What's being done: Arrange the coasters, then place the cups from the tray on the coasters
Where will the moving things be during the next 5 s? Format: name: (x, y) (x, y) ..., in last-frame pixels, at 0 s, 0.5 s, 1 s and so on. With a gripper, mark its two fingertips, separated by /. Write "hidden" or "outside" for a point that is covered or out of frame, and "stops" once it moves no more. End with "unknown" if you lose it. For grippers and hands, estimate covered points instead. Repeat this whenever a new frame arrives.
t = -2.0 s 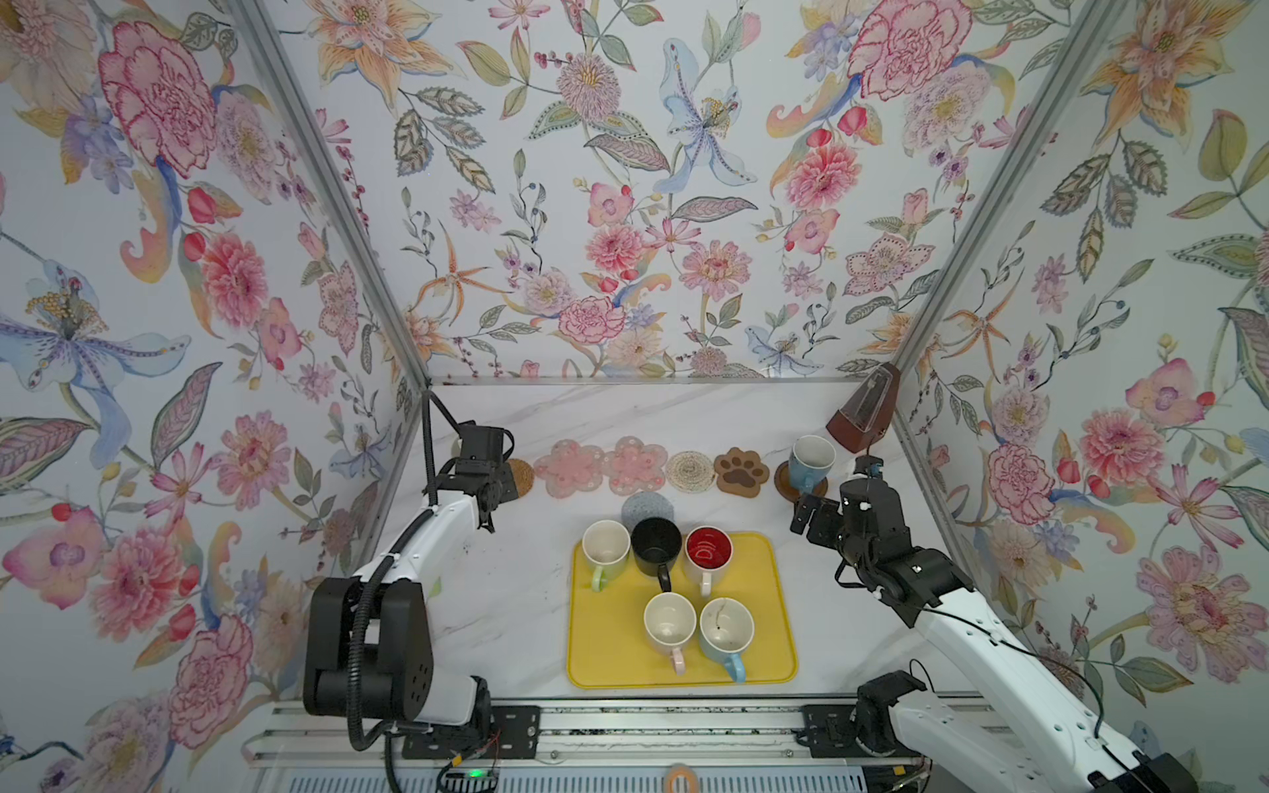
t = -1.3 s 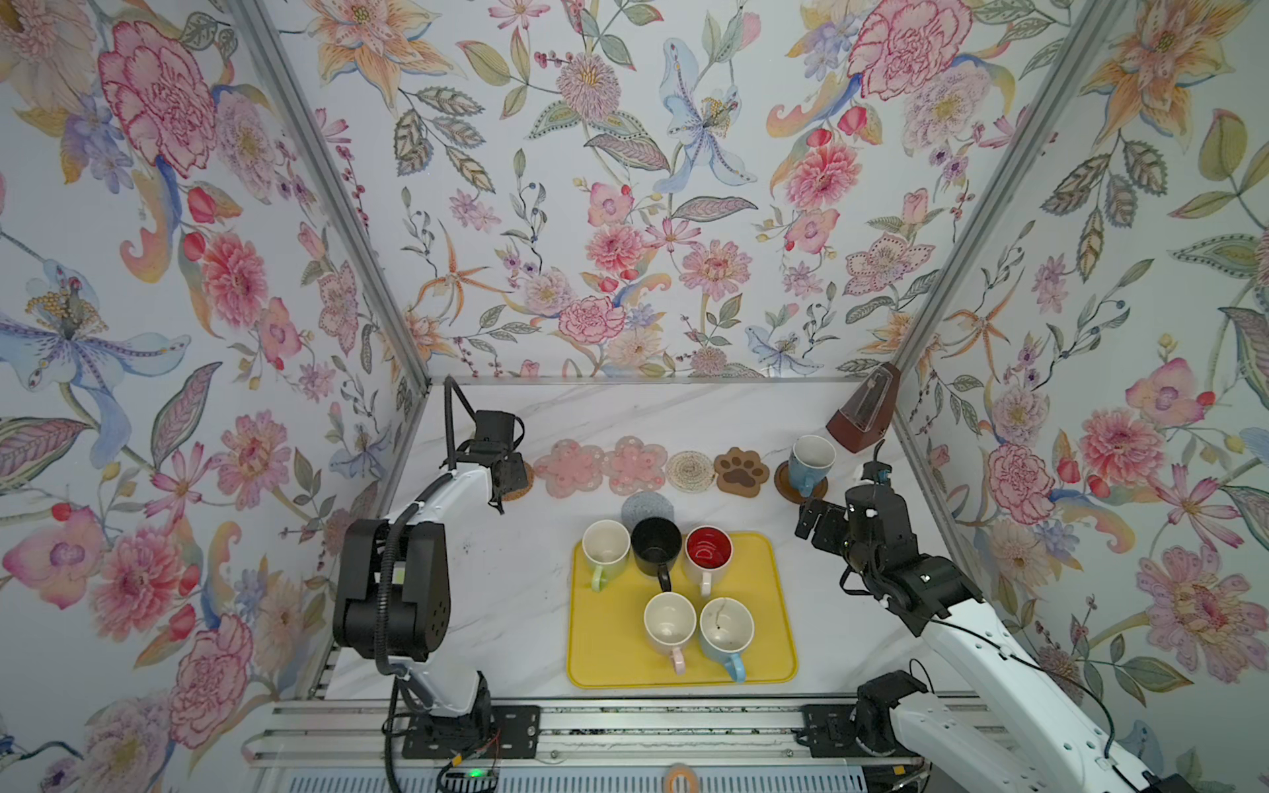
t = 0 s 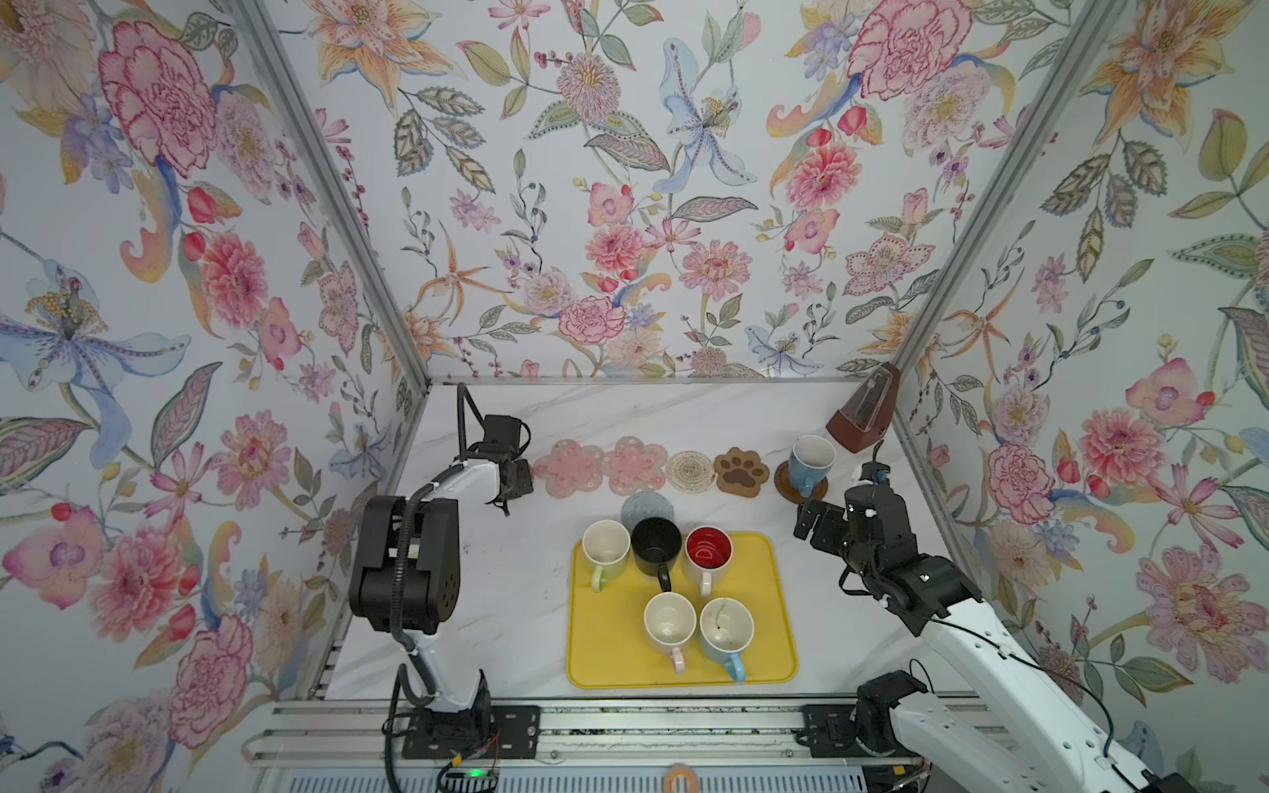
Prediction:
left gripper: (502, 476)/(514, 478) (502, 476)/(514, 478) (502, 476)/(514, 478) (502, 476)/(514, 478) (500, 474)/(515, 476) (491, 457)/(519, 458) (480, 424)/(505, 422) (469, 444)/(493, 439) (462, 464)/(486, 456) stops
right gripper: (801, 502)/(827, 506) (801, 502)/(827, 506) (801, 502)/(827, 506) (801, 502)/(827, 506) (801, 502)/(827, 506) (800, 502)/(826, 506) (792, 510)/(818, 513) (765, 550)/(791, 548) (734, 603)/(759, 597) (727, 640)/(753, 634) (723, 663)/(749, 658)

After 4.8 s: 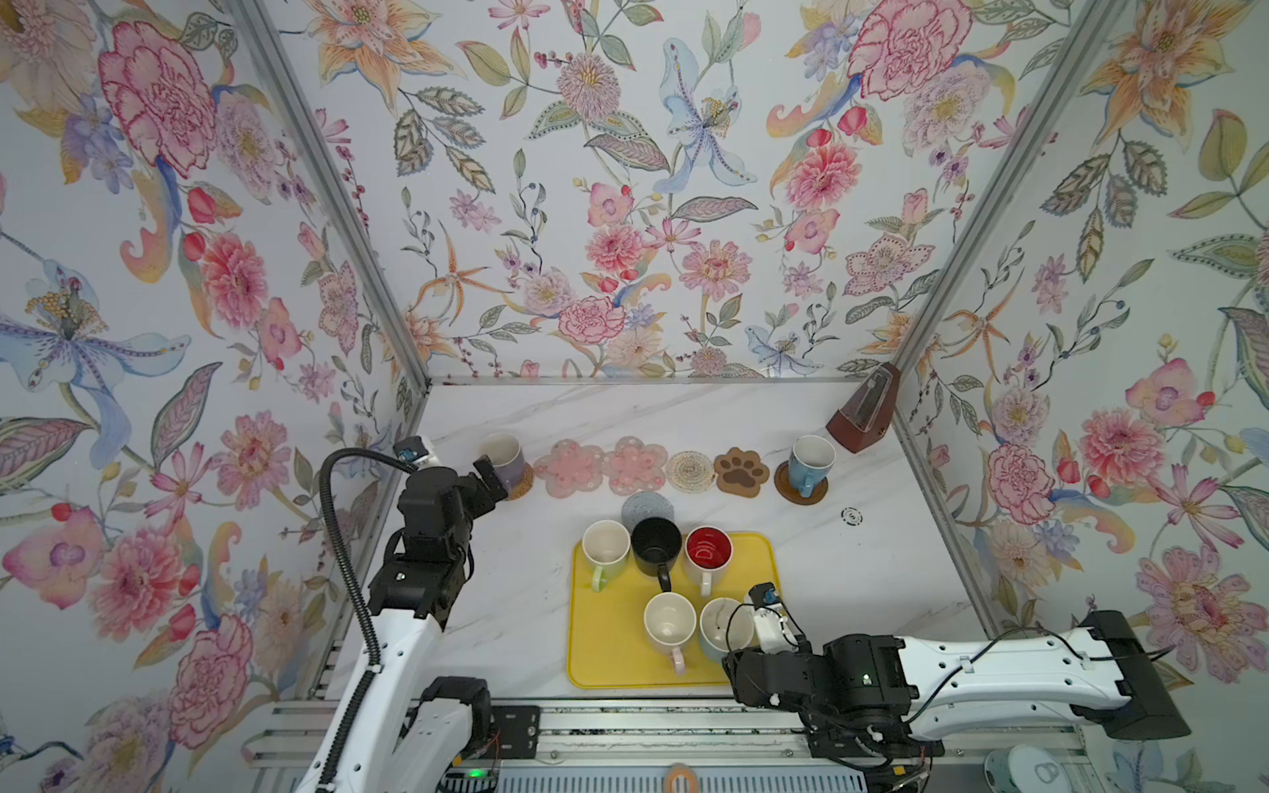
light blue mug: (728, 632) (728, 632) (728, 632) (728, 632) (760, 595) (782, 554) (762, 497) (756, 472) (754, 454) stops
right gripper: (724, 662)/(749, 656) (723, 664)/(748, 660) (723, 666)/(747, 662) (730, 666)/(740, 664) (757, 630)/(767, 628) (776, 587)/(786, 585) (756, 522)/(766, 521) (749, 494)/(759, 494) (746, 474)/(755, 474) stops

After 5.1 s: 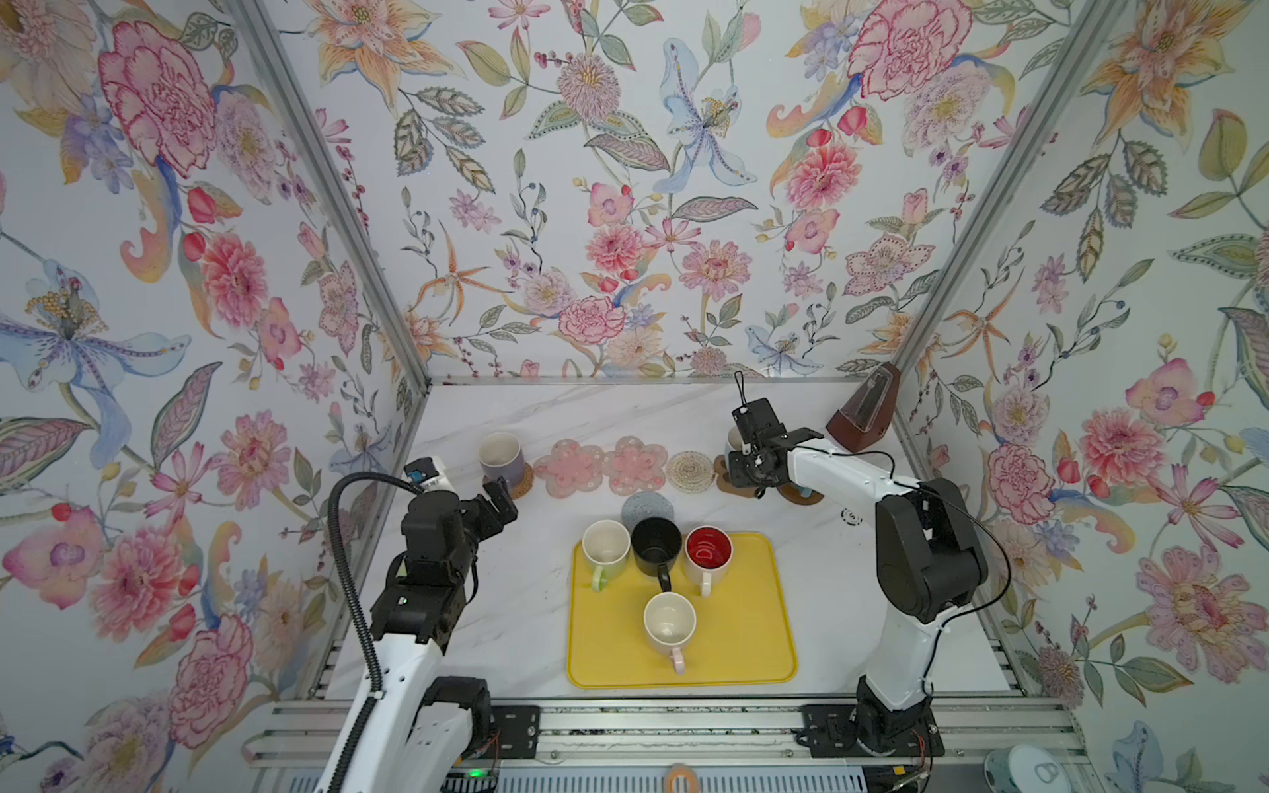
left gripper: (472, 484)/(496, 476) (473, 484)/(497, 476) (474, 484)/(498, 476) (479, 471)/(502, 463) (485, 468)/(508, 460) (521, 476)/(546, 471) (555, 521)/(579, 520) (580, 562)/(604, 567) (587, 572)/(611, 577) stops
right gripper: (740, 470)/(749, 470) (735, 468)/(754, 468) (731, 444)/(755, 444) (761, 430)/(789, 431) (769, 442)/(797, 446) (765, 457)/(793, 460) (765, 462)/(793, 465) (757, 464)/(785, 467) (756, 468)/(784, 472) (757, 473)/(785, 477) (755, 479)/(783, 483)

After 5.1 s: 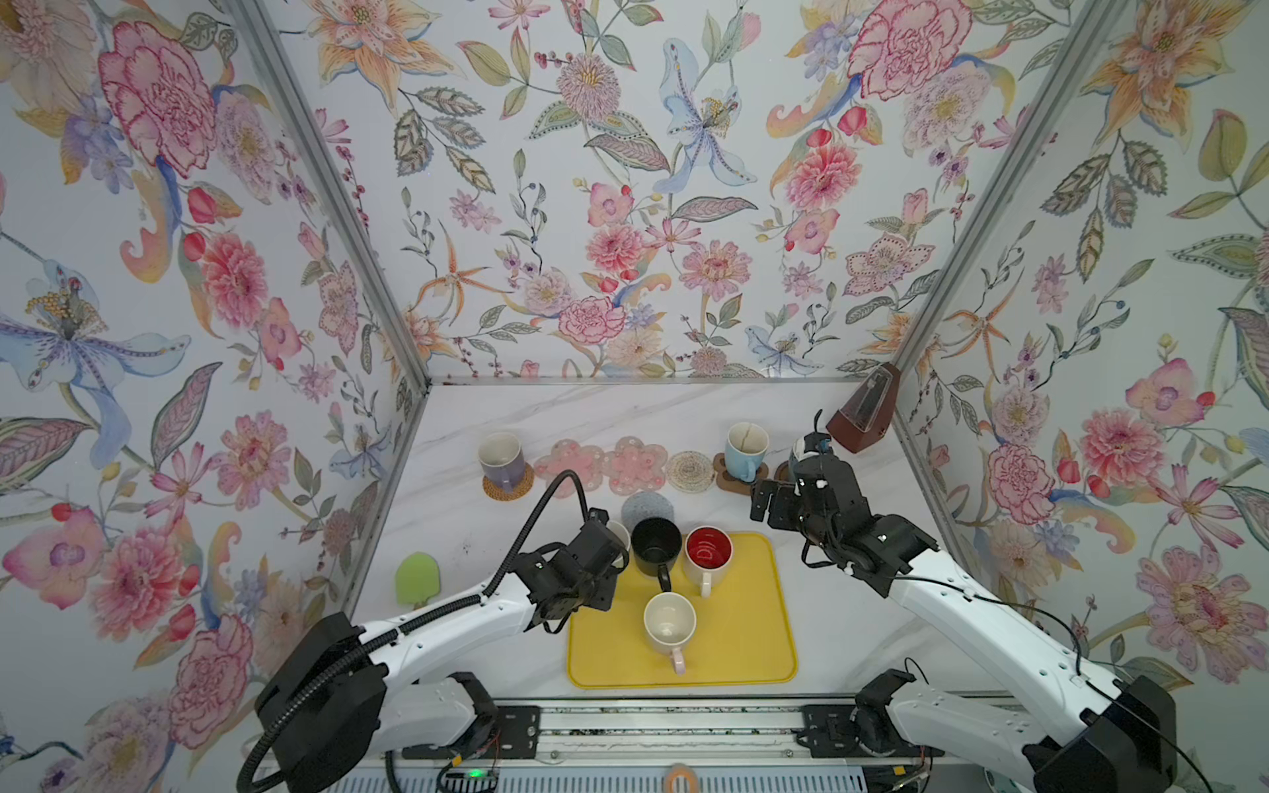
light green mug: (605, 549) (599, 546) (592, 542) (569, 498) (569, 464) hidden hidden hidden hidden hidden hidden
left gripper: (593, 575)/(603, 577) (588, 571)/(598, 573) (582, 568)/(592, 570) (564, 525)/(574, 527) (568, 488)/(577, 490) (570, 469)/(580, 471) stops

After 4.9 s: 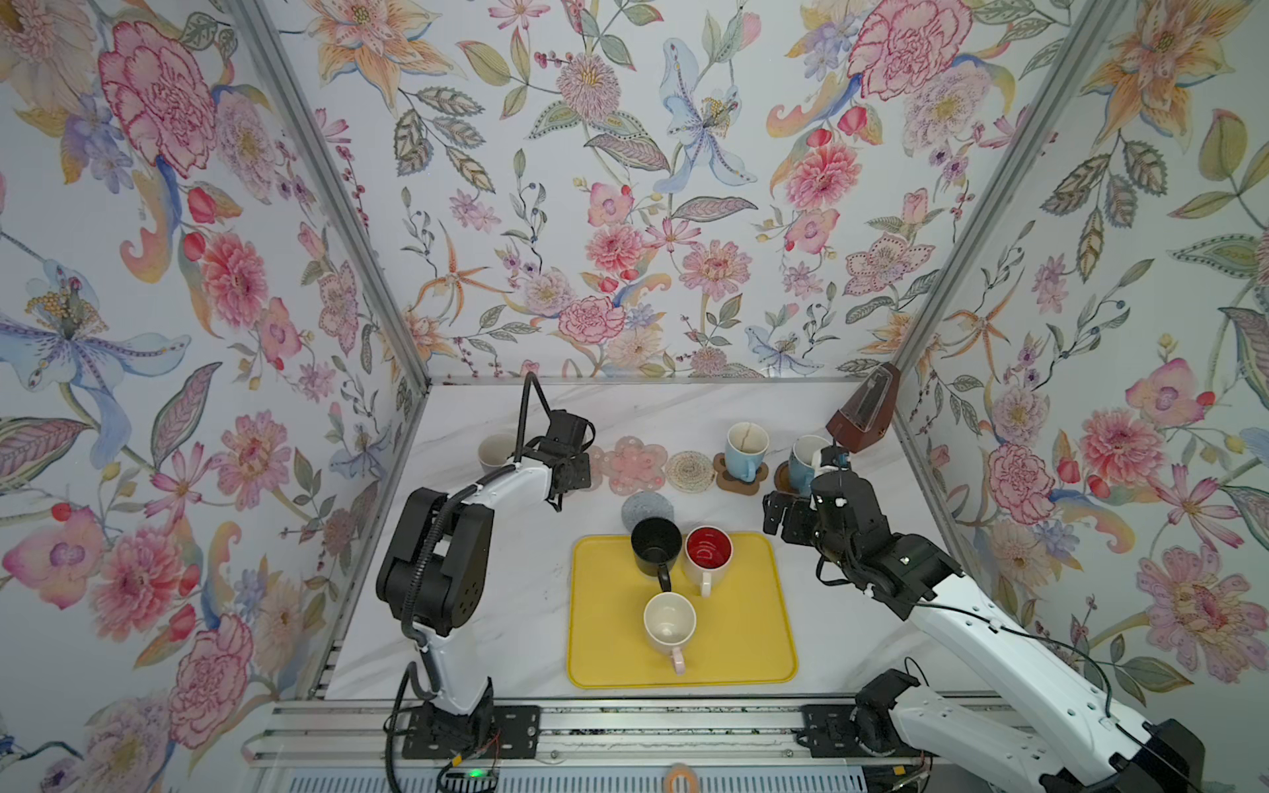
white mug with red interior: (708, 555) (708, 555) (708, 555) (708, 555) (708, 555) (708, 555) (708, 555) (708, 555) (708, 544) (707, 516) (706, 488)
left gripper: (563, 468)/(585, 472) (551, 469)/(573, 470) (539, 471)/(562, 469) (524, 477)/(548, 472) (511, 484)/(535, 478) (508, 484)/(531, 478) (508, 484)/(531, 478) (506, 486)/(530, 480) (505, 490)/(529, 484) (504, 496)/(527, 489) (502, 502)/(525, 494)
right gripper: (767, 492)/(795, 496) (765, 495)/(793, 499) (763, 499)/(791, 502) (743, 520)/(770, 521) (708, 557)/(734, 557) (697, 576)/(721, 574) (699, 581)/(719, 580) (702, 582)/(716, 582) (703, 571)/(713, 571) (702, 542)/(712, 542) (701, 513)/(711, 513)

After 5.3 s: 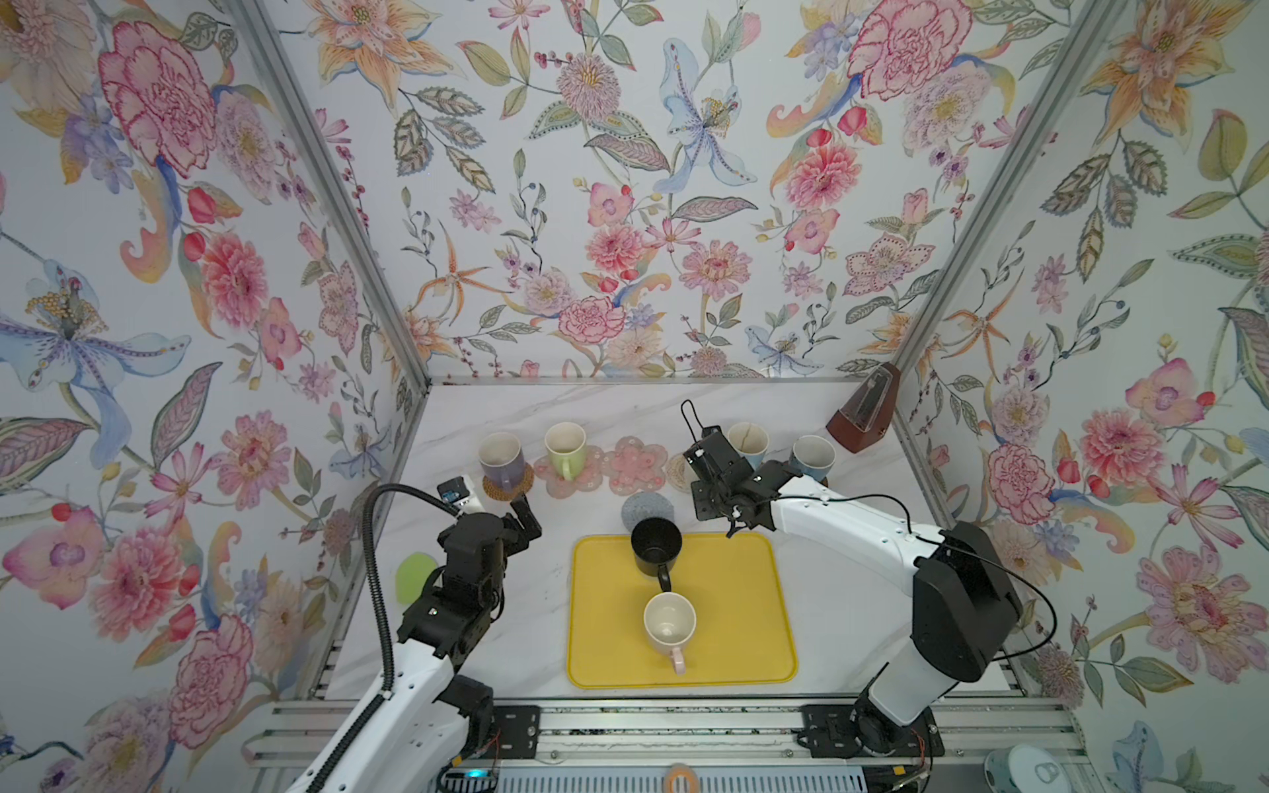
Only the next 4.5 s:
left gripper: (502, 506)/(523, 498) (500, 506)/(521, 498) (498, 508)/(520, 500) (498, 508)/(520, 500) (498, 508)/(520, 500) (498, 508)/(520, 500) (498, 508)/(520, 500) (505, 512)/(527, 505) (531, 517)/(553, 513) (575, 523)/(599, 525)
right gripper: (700, 496)/(710, 496) (688, 480)/(698, 480) (686, 478)/(696, 478) (686, 478)/(696, 478) (684, 478)/(700, 478) (682, 471)/(704, 471) (691, 460)/(717, 460) (730, 468)/(756, 468) (740, 476)/(765, 478) (740, 478)/(765, 480)

